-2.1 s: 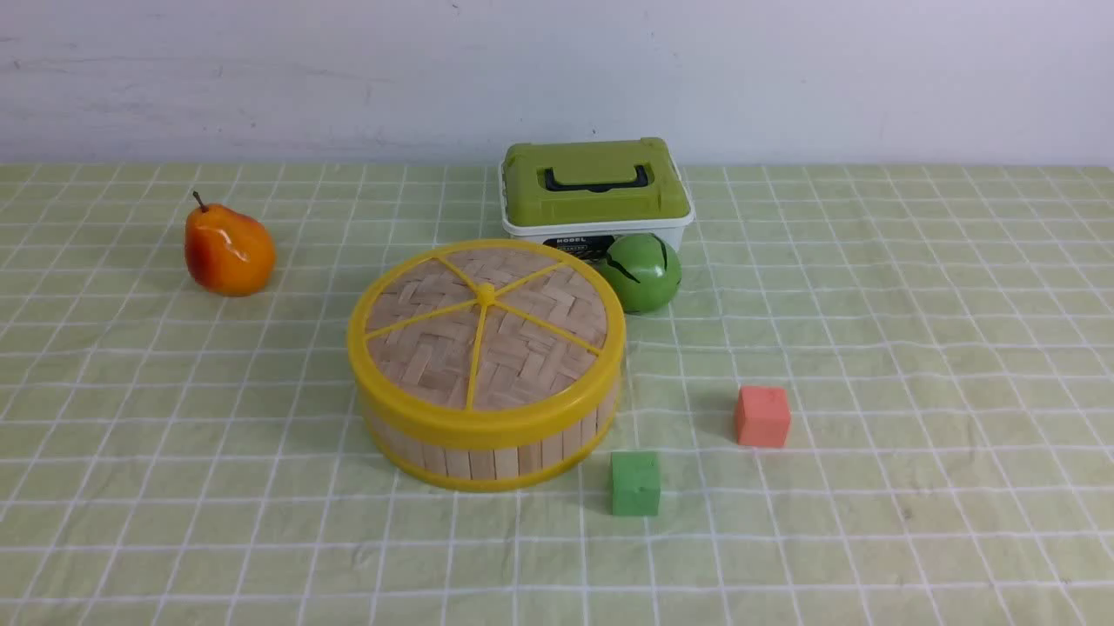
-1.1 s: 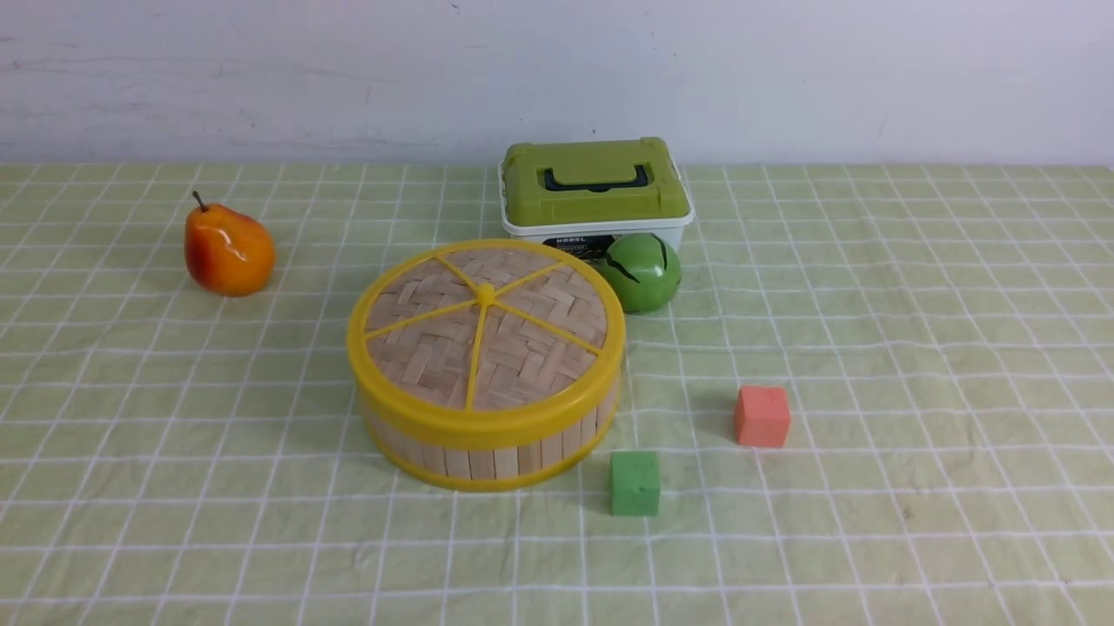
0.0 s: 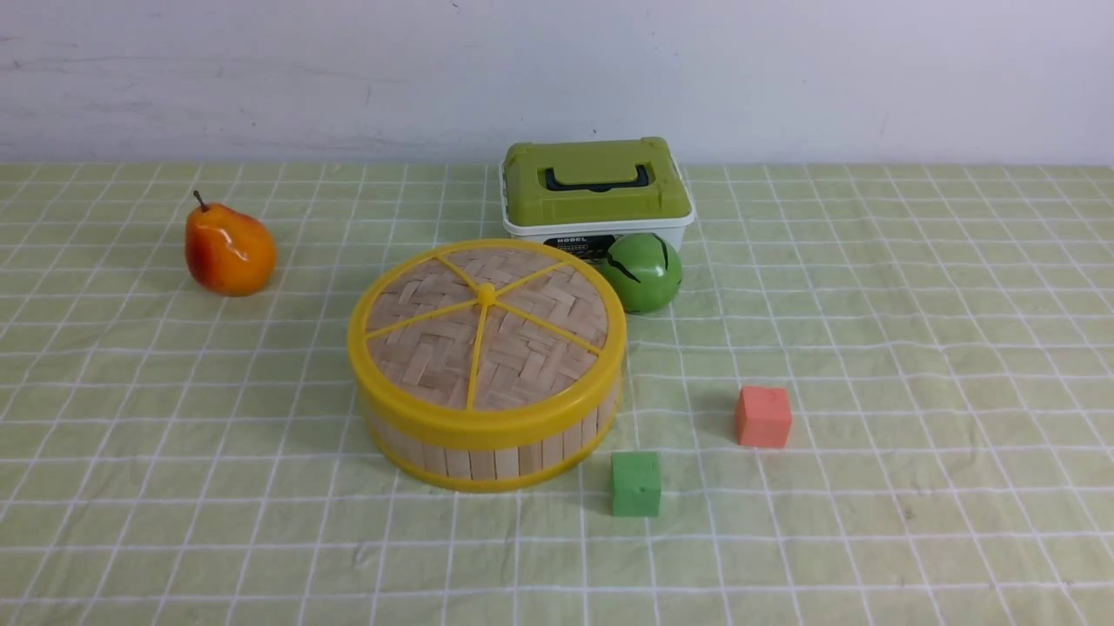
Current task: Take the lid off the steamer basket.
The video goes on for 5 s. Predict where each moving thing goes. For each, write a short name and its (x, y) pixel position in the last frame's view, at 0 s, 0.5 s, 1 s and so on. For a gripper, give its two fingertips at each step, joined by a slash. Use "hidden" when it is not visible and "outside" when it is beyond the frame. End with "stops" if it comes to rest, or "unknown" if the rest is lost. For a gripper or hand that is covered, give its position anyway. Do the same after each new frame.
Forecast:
yellow-rimmed woven steamer lid: (486, 336) (486, 336) (486, 336) (486, 336) (486, 336) (486, 336) (486, 336) (364, 104) (263, 288) (209, 398) (216, 398)
robot's left gripper: outside outside (89, 312)/(89, 312) (395, 260)/(395, 260) (474, 276)/(481, 277) (456, 296)/(498, 305) (474, 293)/(489, 296) (329, 45)/(350, 49) (117, 325)/(136, 323) (194, 364)/(217, 360) (122, 184)/(151, 178)

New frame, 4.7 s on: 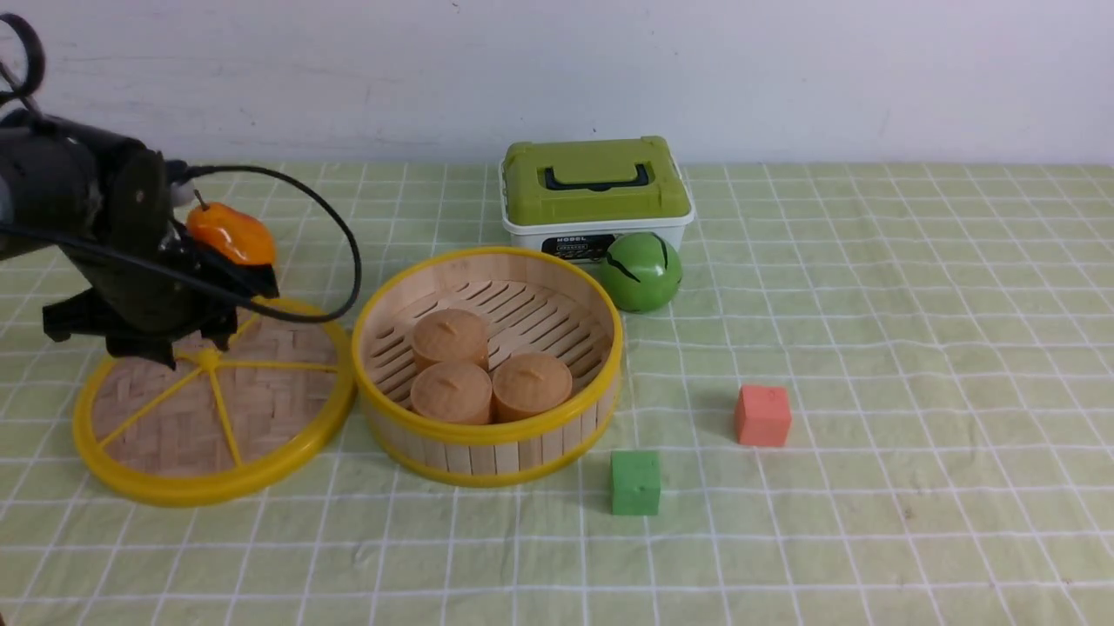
robot's left gripper: (174, 352)/(223, 342) (108, 110)/(108, 110) (59, 406)/(59, 406) (127, 599)/(127, 599) outside outside outside stops

